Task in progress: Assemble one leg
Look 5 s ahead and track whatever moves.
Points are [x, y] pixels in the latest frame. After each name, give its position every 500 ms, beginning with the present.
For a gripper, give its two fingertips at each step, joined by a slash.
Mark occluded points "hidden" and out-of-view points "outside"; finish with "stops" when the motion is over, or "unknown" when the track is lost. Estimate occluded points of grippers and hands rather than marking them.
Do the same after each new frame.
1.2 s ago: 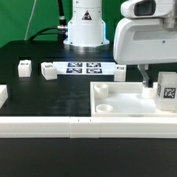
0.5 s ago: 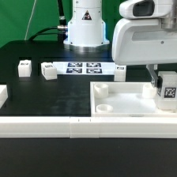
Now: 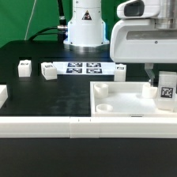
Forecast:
robot gripper: [155, 86]/[175, 87] [158, 84]/[175, 89] [161, 83]/[172, 90] [159, 82]/[173, 91] [153, 83]/[175, 90] [150, 85]/[175, 88] [147, 88]/[175, 86] [151, 87]/[175, 87] [155, 87]/[175, 88] [159, 85]/[171, 90] [162, 84]/[166, 91]

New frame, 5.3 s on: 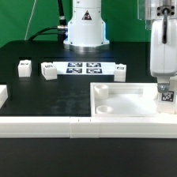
white tagged table leg: [167, 95] [167, 95] [168, 95] [168, 95] [168, 95] [166, 94] [165, 94] [165, 94] [166, 94] [165, 94] [162, 94]
white square tabletop: [134, 103] [134, 103] [134, 103] [134, 103] [134, 103] [133, 103] [132, 103] [133, 103] [133, 102] [133, 101] [131, 100]
robot gripper: [164, 83]/[163, 92] [163, 81]/[164, 95] [157, 82]/[172, 94] [149, 84]/[175, 92] [145, 85]/[175, 88] [153, 86]/[175, 87] [154, 85]/[175, 88] [156, 84]/[175, 90] [161, 83]/[172, 91] [164, 82]/[167, 92] [163, 82]/[162, 93]

